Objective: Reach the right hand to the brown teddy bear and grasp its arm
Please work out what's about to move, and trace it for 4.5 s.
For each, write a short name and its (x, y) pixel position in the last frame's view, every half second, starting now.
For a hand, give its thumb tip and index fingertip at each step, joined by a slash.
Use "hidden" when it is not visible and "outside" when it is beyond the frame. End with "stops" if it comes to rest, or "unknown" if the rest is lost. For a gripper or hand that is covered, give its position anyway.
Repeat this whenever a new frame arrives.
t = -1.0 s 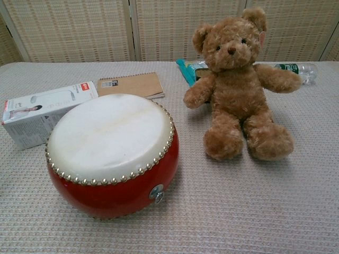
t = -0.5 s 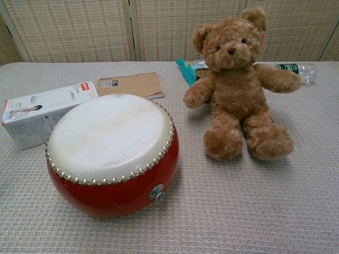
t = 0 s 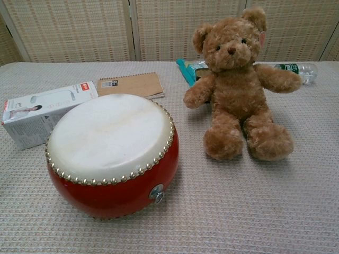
brown teddy bear: (242, 90) (242, 90) (242, 90) (244, 89) (247, 90) (249, 90) (252, 91) (252, 91) (251, 91) (246, 91)
robot hand: outside (302, 93)/(293, 66) (289, 93)/(281, 69) (290, 89)/(285, 68) (296, 89)/(291, 71) (295, 94)/(292, 75) (296, 97)/(293, 78) (298, 95)/(295, 76) (296, 97)/(295, 78) (312, 109)/(305, 57)

